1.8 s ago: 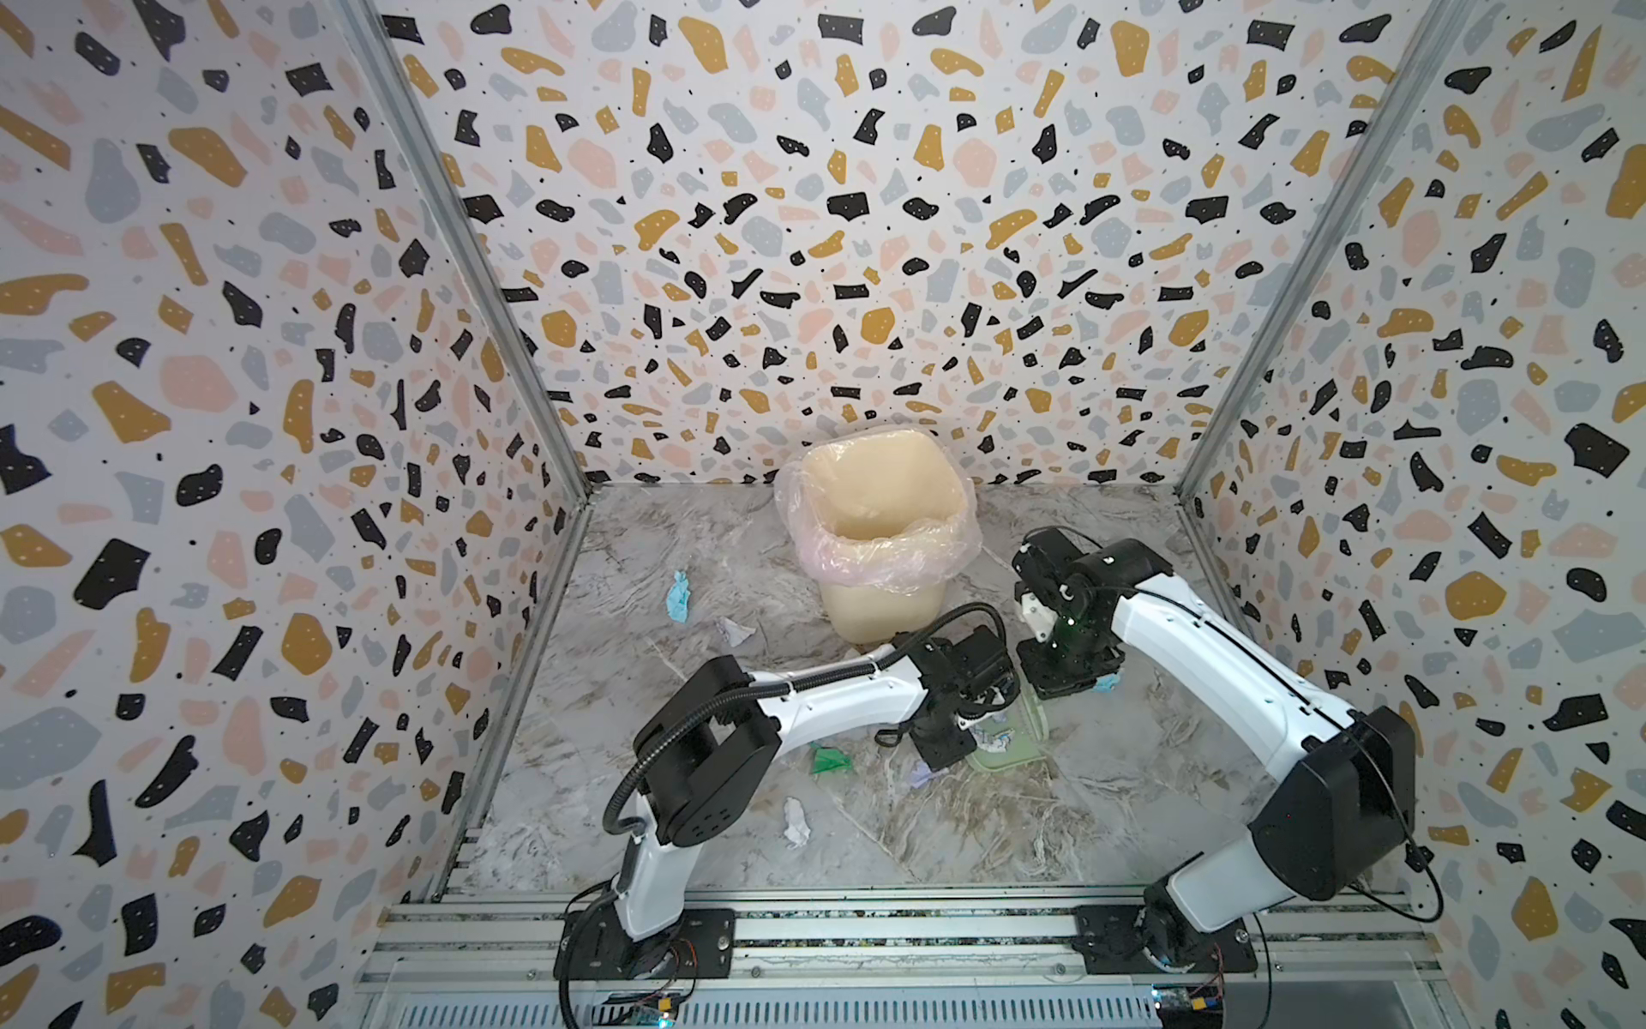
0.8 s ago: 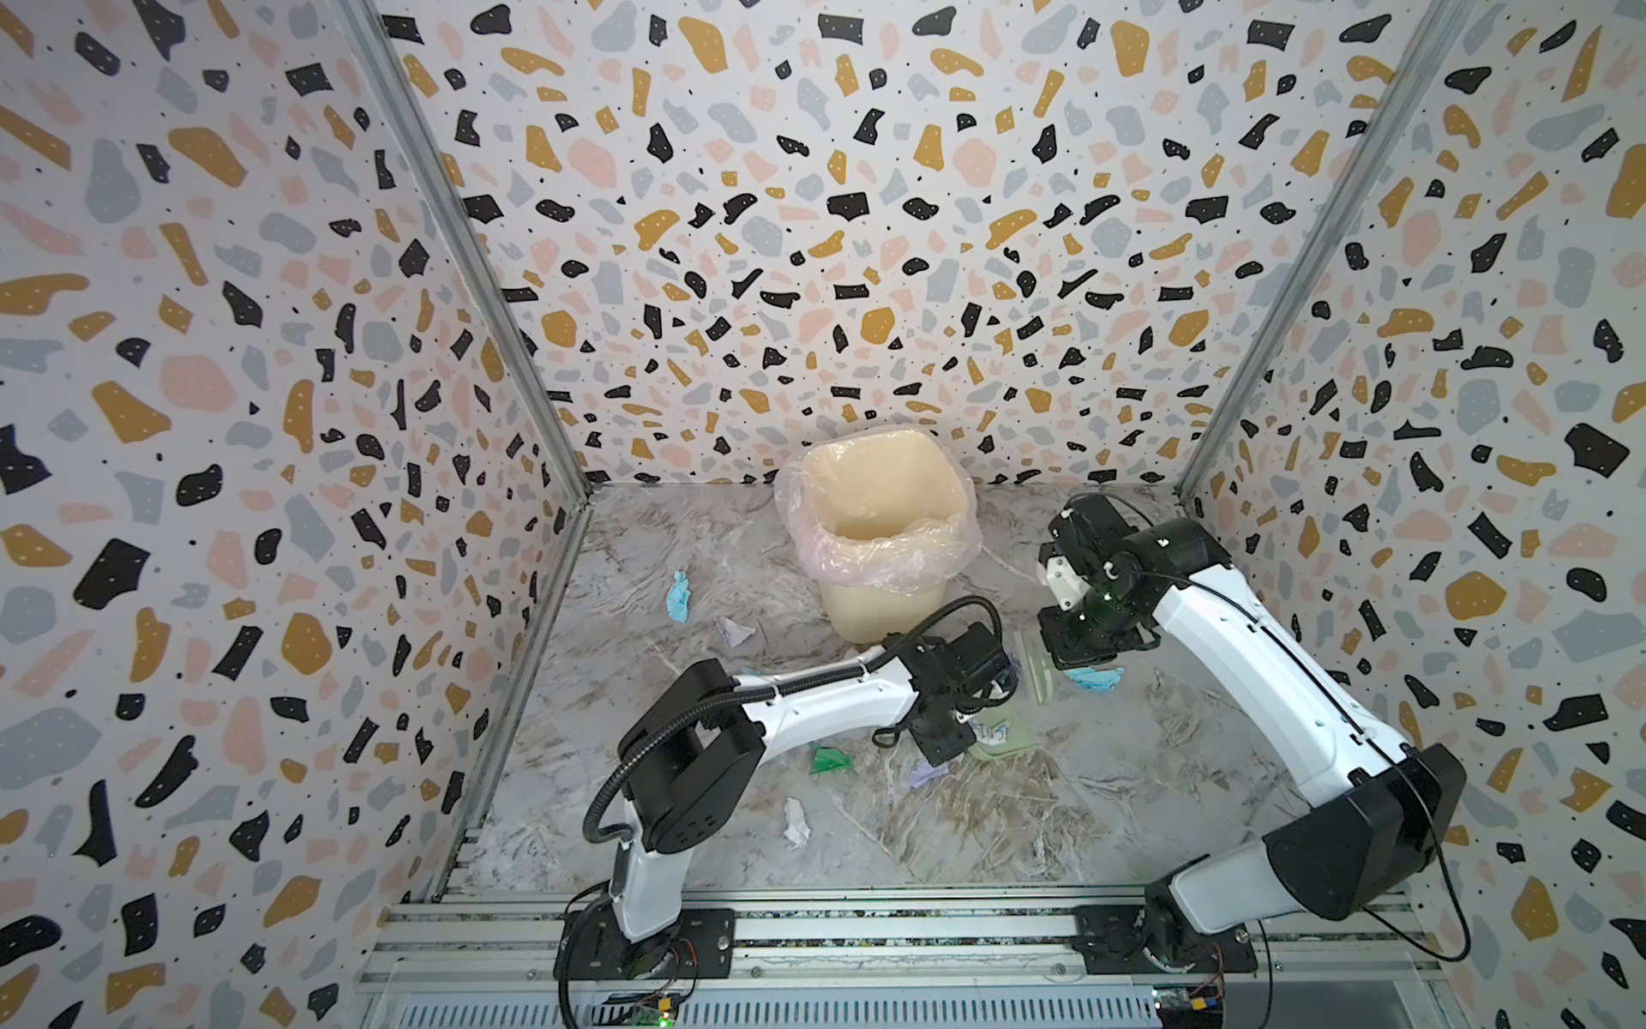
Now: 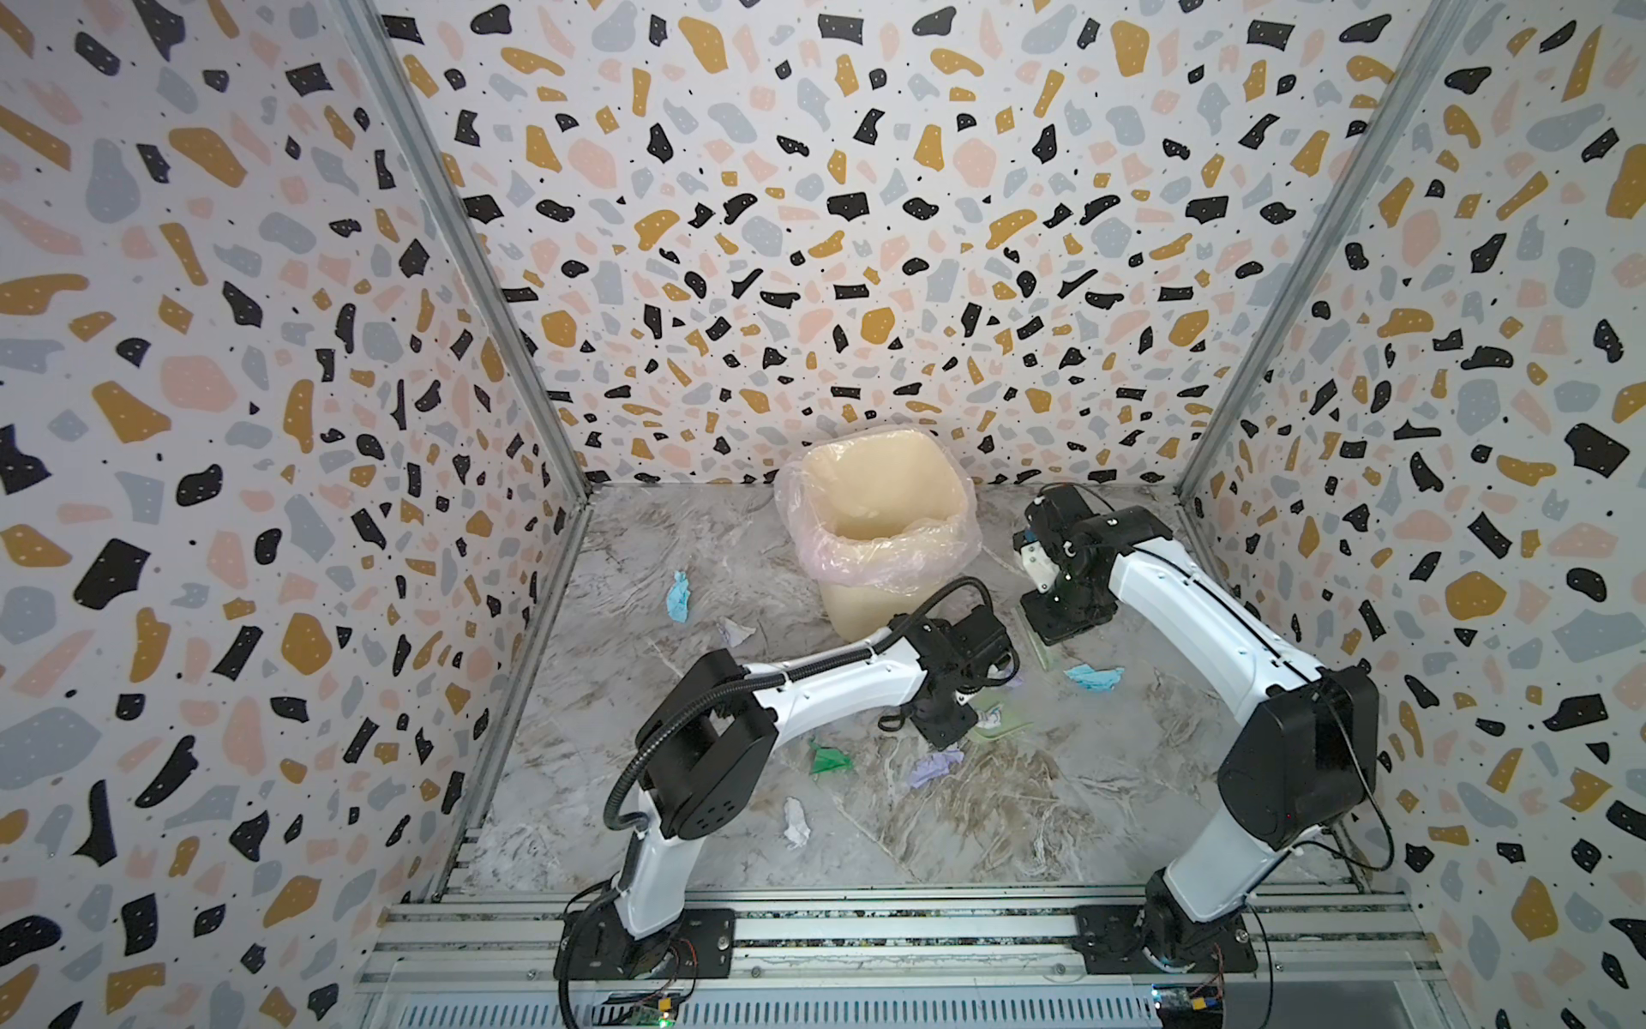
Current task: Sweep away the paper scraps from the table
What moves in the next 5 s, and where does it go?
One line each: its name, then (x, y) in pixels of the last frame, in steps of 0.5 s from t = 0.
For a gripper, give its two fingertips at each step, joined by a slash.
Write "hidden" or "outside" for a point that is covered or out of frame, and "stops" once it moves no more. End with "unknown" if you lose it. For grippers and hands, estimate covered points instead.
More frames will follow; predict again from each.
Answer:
light green dustpan: (993, 713) (989, 710) (985, 707) (980, 677) (972, 653) (899, 586) (830, 524) (786, 484) (802, 455) (836, 456) (838, 460)
greyish white paper scrap: (988, 720) (985, 716) (982, 713) (982, 681) (975, 666) (906, 598) (851, 543) hidden hidden hidden hidden
small lilac paper scrap: (1003, 679) (997, 678) (990, 677) (979, 654) (970, 635) (897, 571) (838, 520) hidden hidden hidden hidden
robot's left gripper: (936, 721)/(944, 731) (934, 721)/(942, 730) (930, 720)/(938, 730) (930, 697)/(939, 706) (906, 689)/(916, 699) (851, 658)/(864, 667) (773, 579)/(787, 584) (764, 532)/(777, 538) (785, 514)/(795, 524) (803, 502)/(809, 514) (810, 495)/(812, 506)
robot's right gripper: (1048, 627)/(1051, 626) (1009, 648)/(1013, 646) (1033, 634)/(1037, 633) (1082, 595)/(1086, 595) (1080, 623)/(1084, 623) (1081, 637)/(1085, 638) (1078, 643)/(1081, 643) (1072, 650)/(1076, 650) stops

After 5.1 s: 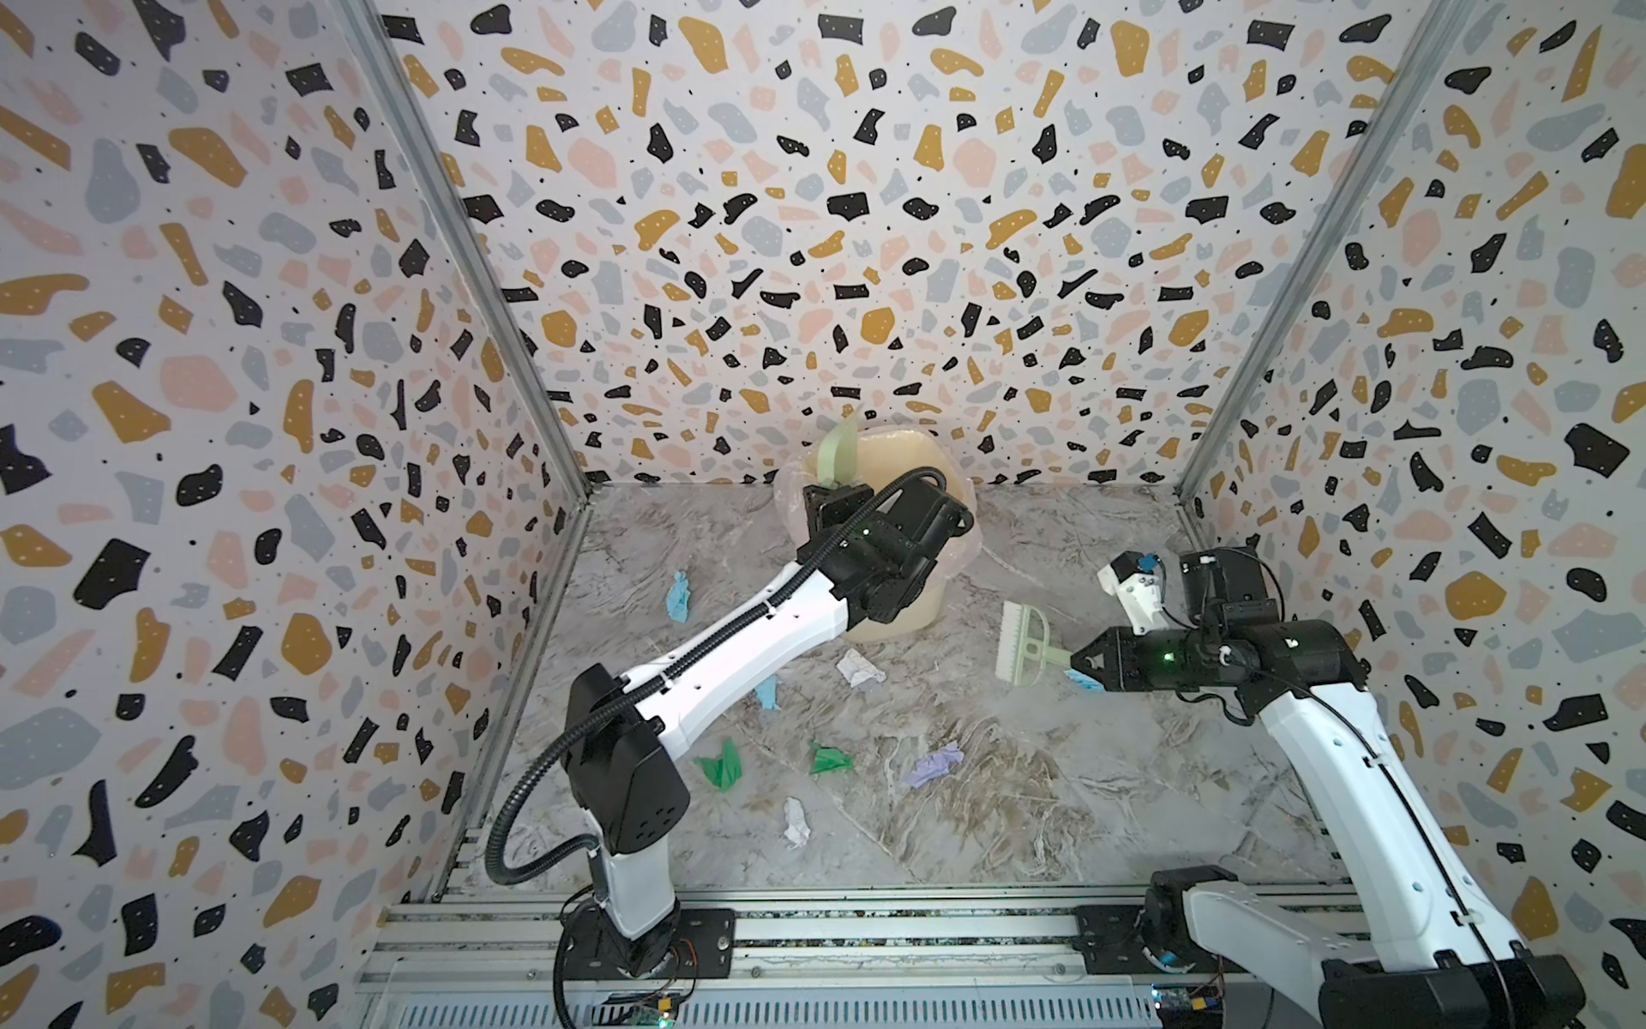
light green dustpan: (838, 460) (848, 463) (857, 465) (862, 458) (919, 501) (964, 556) (989, 627) (1008, 687) (1005, 703) stops
light green hand brush: (1031, 646) (1033, 646) (1034, 646) (1031, 638) (1076, 635) (1115, 638) (1143, 649) (1160, 659) (1134, 660) (1109, 655) (1091, 651)
light blue paper scrap: (1093, 677) (1093, 677) (1093, 677) (1093, 677) (1093, 677) (1093, 677) (1093, 677) (1092, 677) (1086, 680) (1072, 688) (1057, 697)
robot's left gripper: (813, 491)/(815, 503) (825, 498)/(824, 510) (831, 491)/(829, 503) (825, 482)/(826, 494) (845, 478)/(853, 491) (896, 611)/(904, 623) (923, 694)/(930, 706) (944, 718)/(951, 730) (951, 722)/(959, 733) (947, 728)/(954, 738) (956, 718)/(962, 729)
robot's right gripper: (1073, 659)/(1076, 659) (1076, 661)/(1079, 661) (1077, 661)/(1081, 661) (1079, 657)/(1082, 657) (1098, 646)/(1101, 646) (1154, 660)/(1158, 661) (1172, 665)/(1177, 666) (1167, 651)/(1171, 652) (1150, 652)/(1154, 652) (1098, 653)/(1101, 653) (1104, 644)/(1108, 643)

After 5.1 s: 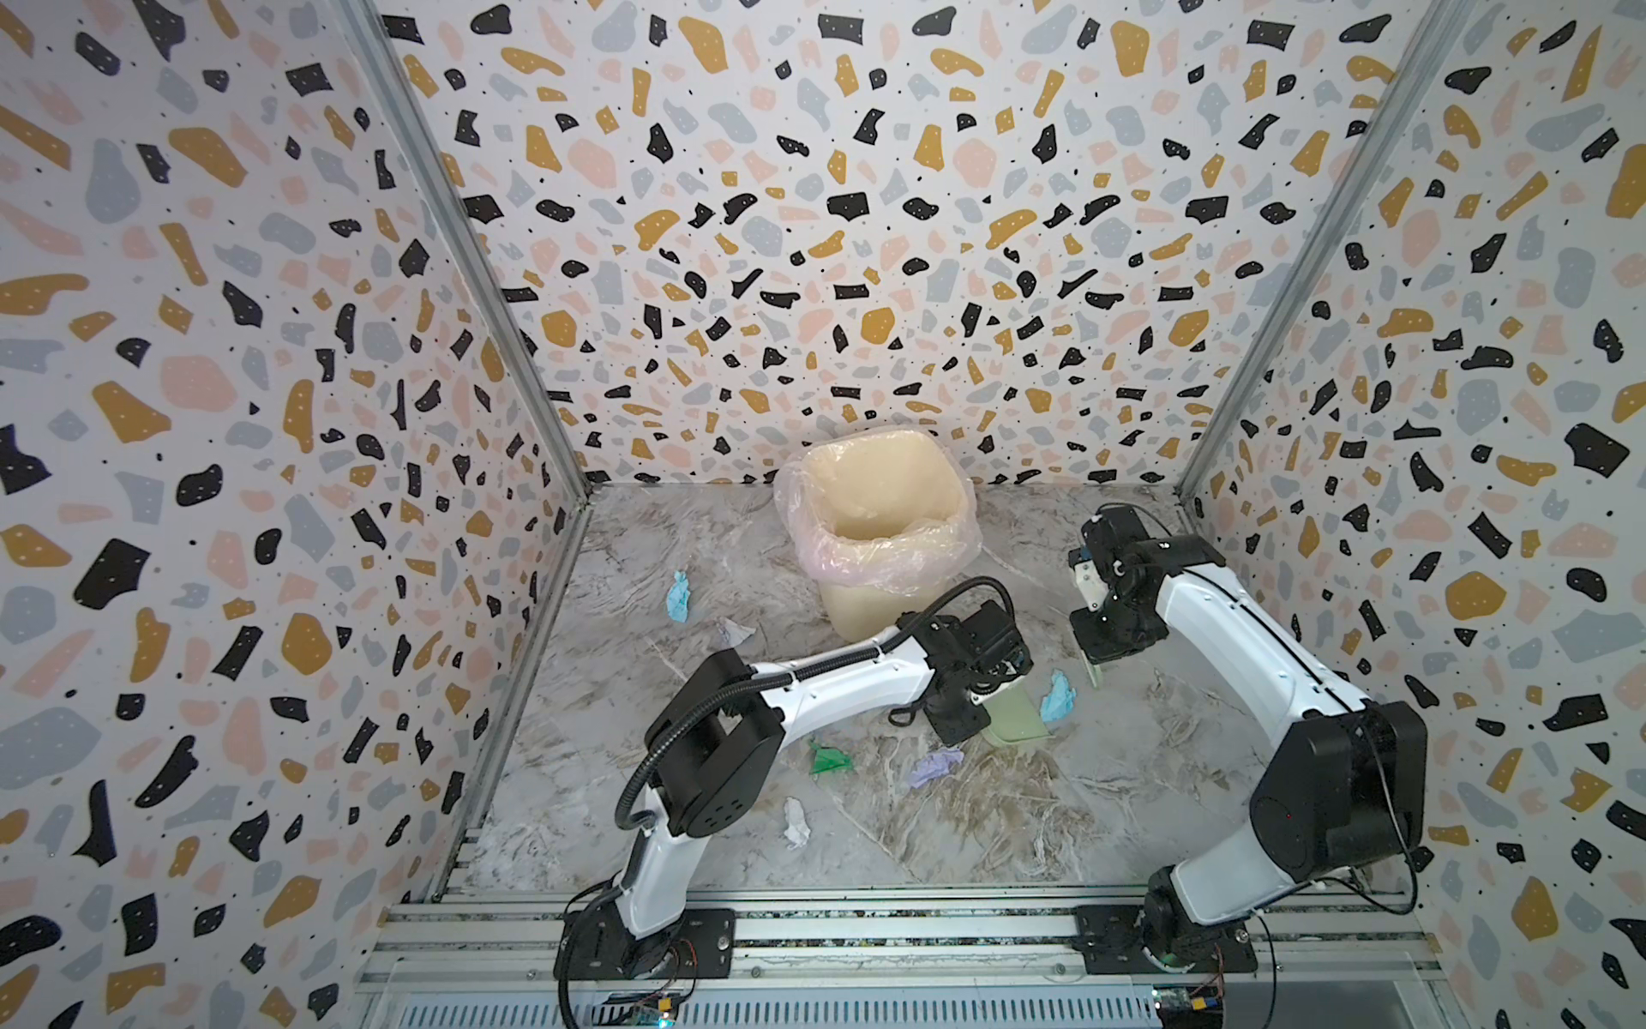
light green dustpan: (1008, 713) (1005, 718) (1003, 721) (1000, 723) (999, 723) (990, 721) (986, 714) (990, 679) (962, 612) (862, 502) (812, 478)
light green hand brush: (1090, 653) (1074, 657) (1048, 658) (1036, 647) (1044, 655) (1031, 664) (1033, 654) (1078, 592) (1070, 599) stops
light blue paper scrap: (1057, 697) (1051, 699) (1033, 710) (1019, 720) (1015, 721) (998, 722) (990, 717) (1000, 684) (967, 623) (857, 517) hidden
robot's left gripper: (956, 718)/(963, 729) (948, 726)/(954, 737) (945, 729)/(951, 740) (948, 730)/(953, 741) (942, 731)/(948, 742) (930, 729)/(936, 739) (929, 728)/(935, 739) (931, 698)/(938, 709) (895, 653)/(905, 665) (803, 559)/(816, 567) (777, 516)/(789, 524)
robot's right gripper: (1098, 646)/(1102, 645) (1083, 649)/(1087, 648) (1045, 655)/(1048, 654) (1050, 639)/(1053, 638) (1047, 656)/(1051, 656) (1038, 659)/(1042, 659) (1028, 652)/(1032, 652) (1103, 596)/(1106, 596) (1102, 605)/(1105, 606) stops

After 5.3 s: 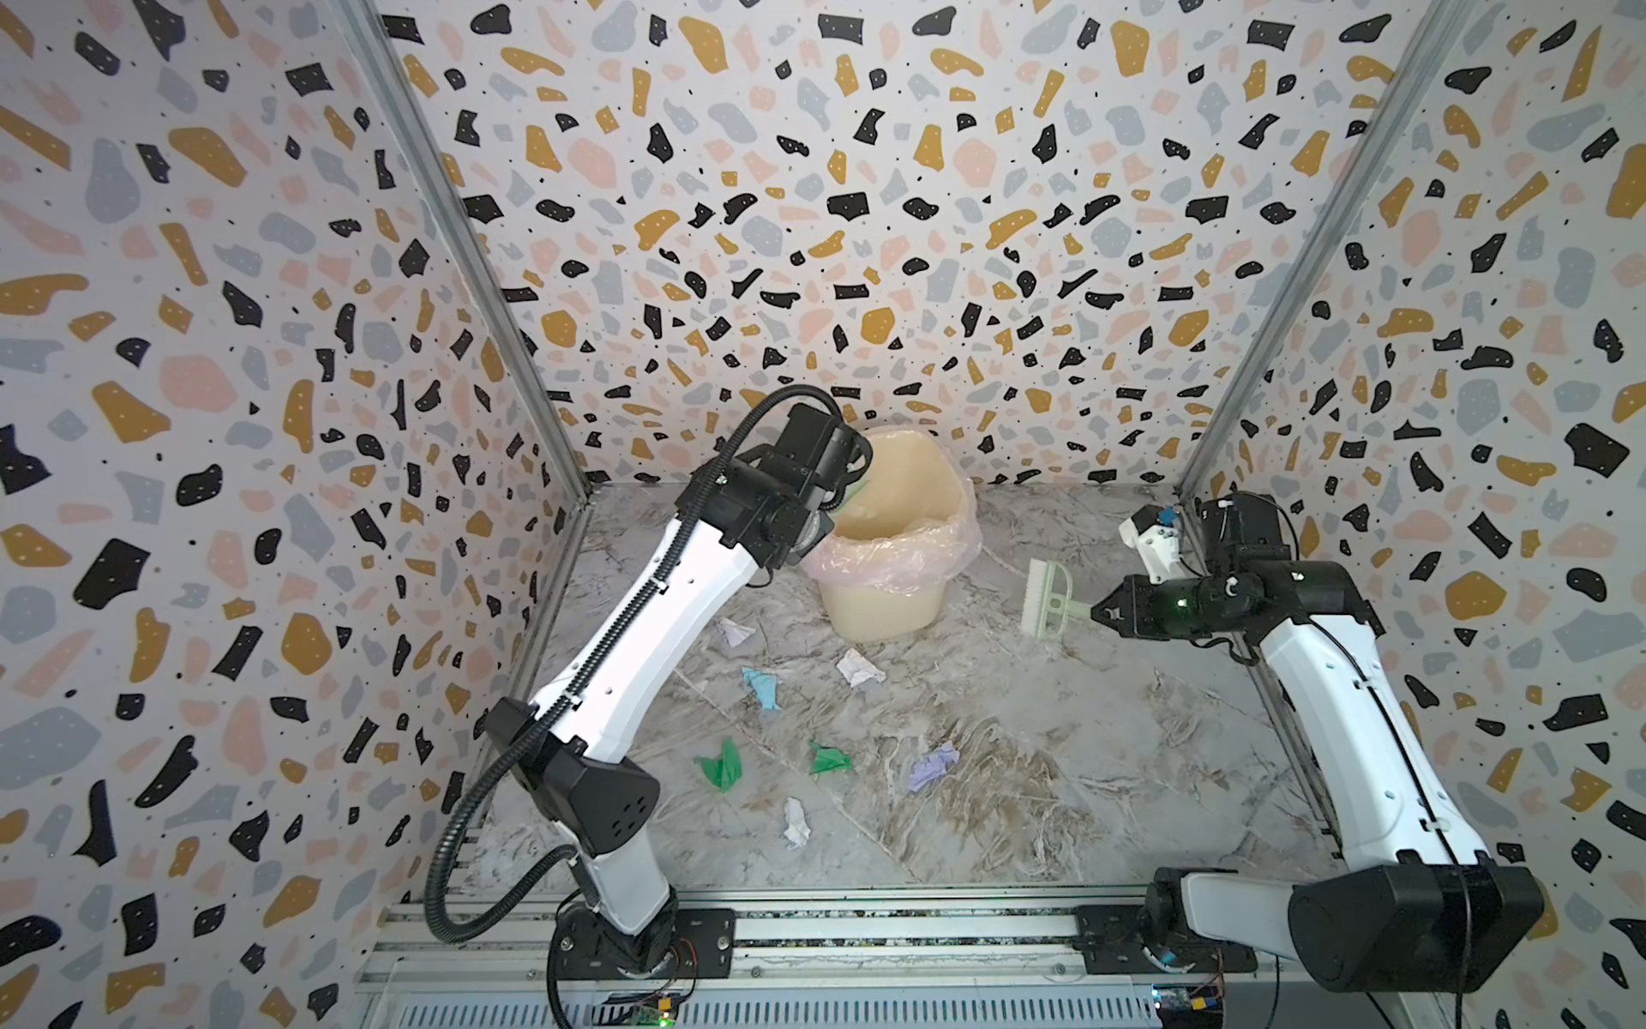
light green dustpan: (782, 463) (810, 452) (843, 441) (876, 487) (883, 623) (898, 777) (903, 831) stops
light green hand brush: (1057, 602) (1050, 609) (1035, 624) (1013, 669) (1021, 704) (1008, 723) (998, 723) (984, 725) (970, 728) (951, 734) (937, 753)
robot's left gripper: (777, 503)/(787, 514) (803, 481)/(806, 494) (812, 466)/(814, 479) (815, 522)/(825, 534) (815, 671)/(827, 682) (830, 823)/(841, 833) (839, 878)/(850, 888) stops
robot's right gripper: (1093, 611)/(1096, 612) (1087, 617)/(1090, 617) (1075, 626)/(1078, 626) (1044, 676)/(1047, 676) (1055, 707)/(1059, 707) (1030, 721)/(1034, 720) (1012, 721)/(1015, 720) (991, 721)/(994, 718) (980, 719)/(983, 716) (968, 734)/(971, 731) (935, 769)/(938, 765)

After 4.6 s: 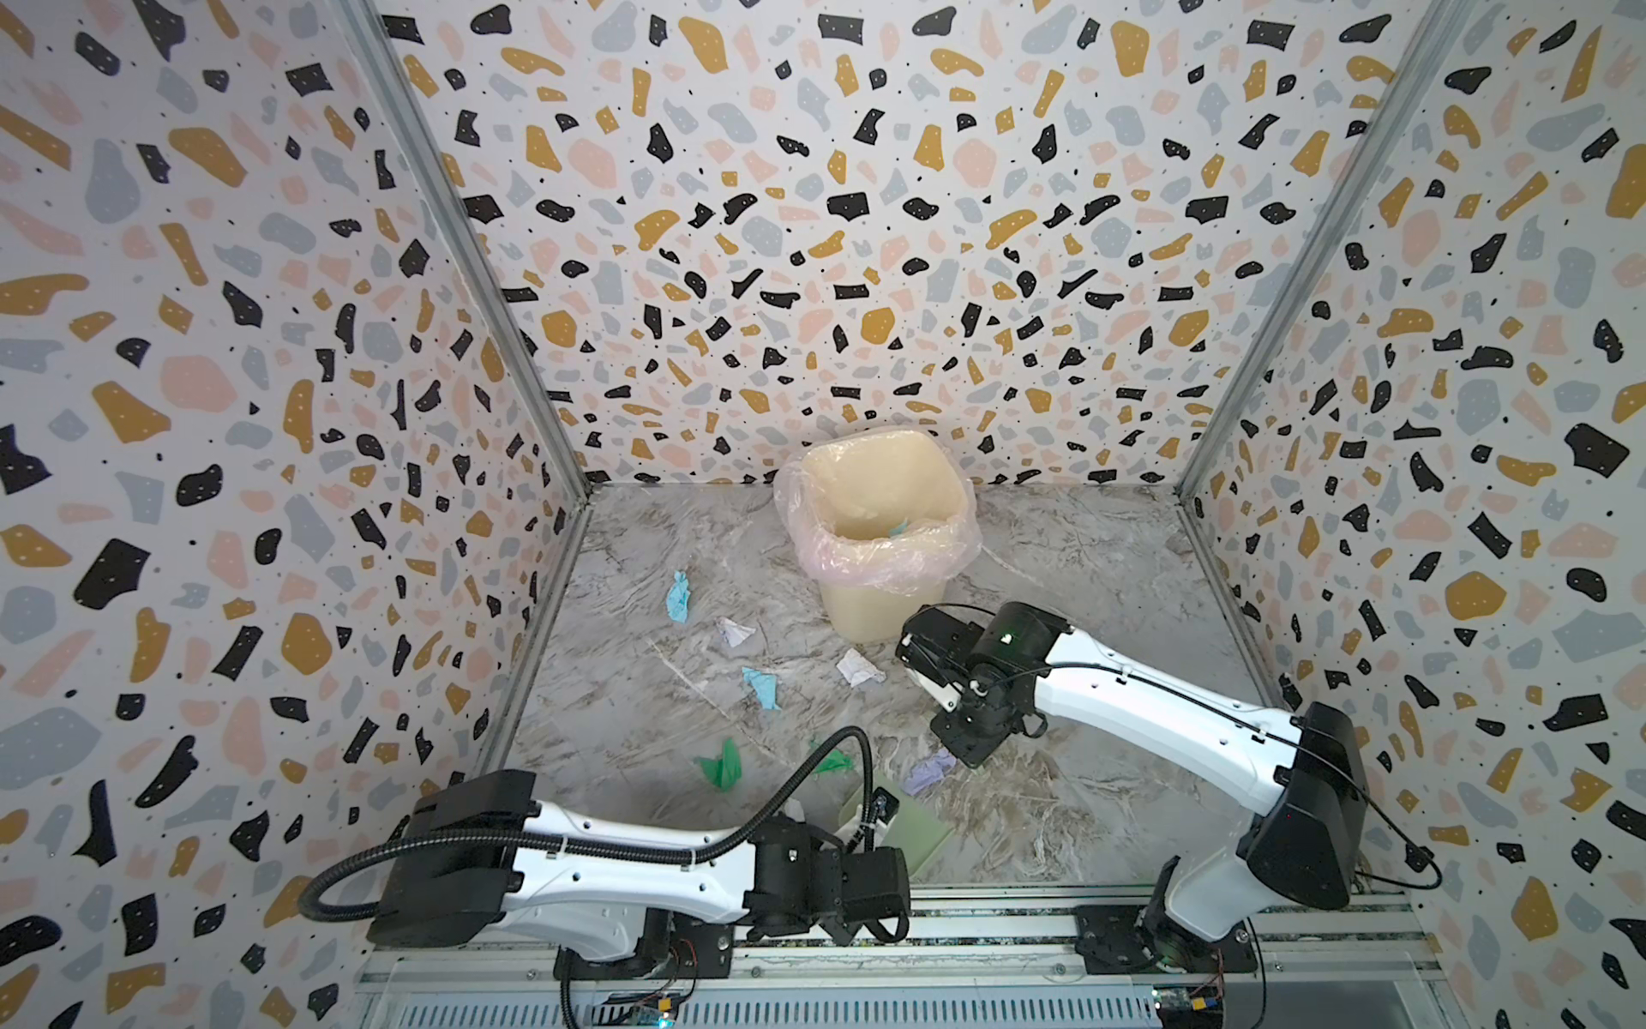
light green dustpan: (900, 831) (900, 829) (900, 812) (898, 732) (854, 625) (782, 529) (766, 486) (798, 472) (830, 458) (844, 453) (850, 463)
light green hand brush: (946, 736) (935, 757) (935, 762) (981, 699) (1008, 656) (1007, 648) (1008, 646) (1013, 647) (1018, 648) (1016, 654) (983, 701)
purple paper scrap: (929, 769) (910, 782) (893, 777) (883, 701) (838, 602) hidden hidden hidden hidden hidden hidden
robot's left gripper: (842, 877)/(853, 886) (842, 877)/(853, 886) (843, 868)/(853, 877) (857, 801)/(870, 810) (821, 712)/(837, 719) (735, 590)/(751, 595) (749, 536)/(763, 543) (780, 501)/(790, 512) (806, 488)/(810, 501) (814, 482)/(814, 495) (820, 499)/(827, 511)
robot's right gripper: (963, 738)/(966, 735) (931, 778)/(934, 774) (951, 750)/(955, 747) (1029, 684)/(1034, 683) (1049, 671)/(1053, 670) (1047, 665)/(1051, 664) (1047, 666)/(1050, 665) (1058, 662)/(1061, 661) (1063, 662)/(1066, 661) (1062, 666)/(1066, 665) (1041, 705)/(1044, 705)

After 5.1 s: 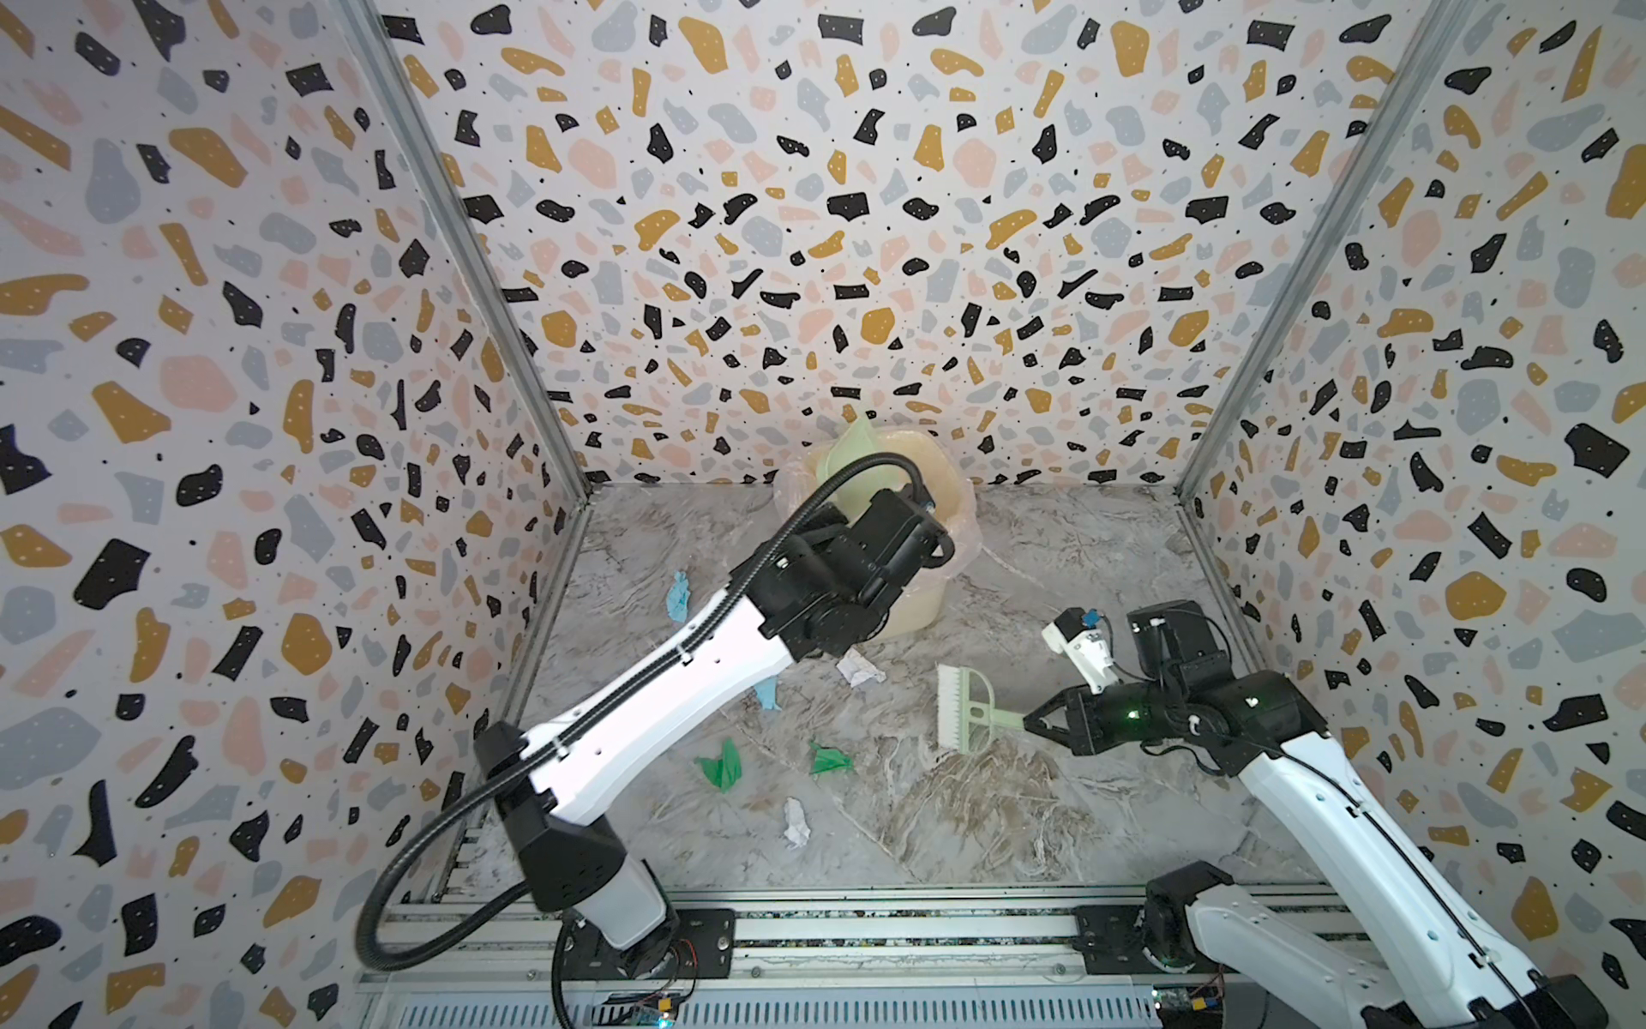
light green dustpan: (851, 466) (805, 533) (802, 549) (803, 562) (809, 570) (823, 589) (871, 657) (909, 736) (918, 791) (924, 821) (928, 837)
light green hand brush: (975, 713) (833, 815) (830, 801) (848, 783) (857, 760) (867, 747) (948, 738) (1003, 714) (1022, 708) (1025, 748) (1018, 768)
green paper scrap: (828, 759) (828, 759) (828, 759) (831, 756) (837, 750) (877, 751) (954, 746) (994, 735) stops
white paper scrap: (795, 821) (795, 821) (808, 817) (838, 801) (877, 774) (903, 774) (945, 788) (970, 795) stops
robot's left gripper: (813, 520)/(822, 532) (757, 599)/(771, 607) (755, 620)/(769, 627) (757, 630)/(771, 637) (768, 636)/(782, 643) (774, 650)/(788, 657) (820, 707)/(831, 715) (849, 785)/(861, 794) (847, 852)/(858, 862) (850, 869)/(861, 880) (862, 870)/(871, 882)
robot's right gripper: (1023, 721)/(1026, 720) (888, 807)/(890, 806) (824, 805)/(827, 803) (905, 765)/(908, 764) (872, 743)/(874, 742) (902, 723)/(905, 723) (996, 736)/(999, 736) (1029, 690)/(1032, 690) (1054, 716)/(1058, 716) (1042, 752)/(1046, 751) (1032, 759)/(1035, 757)

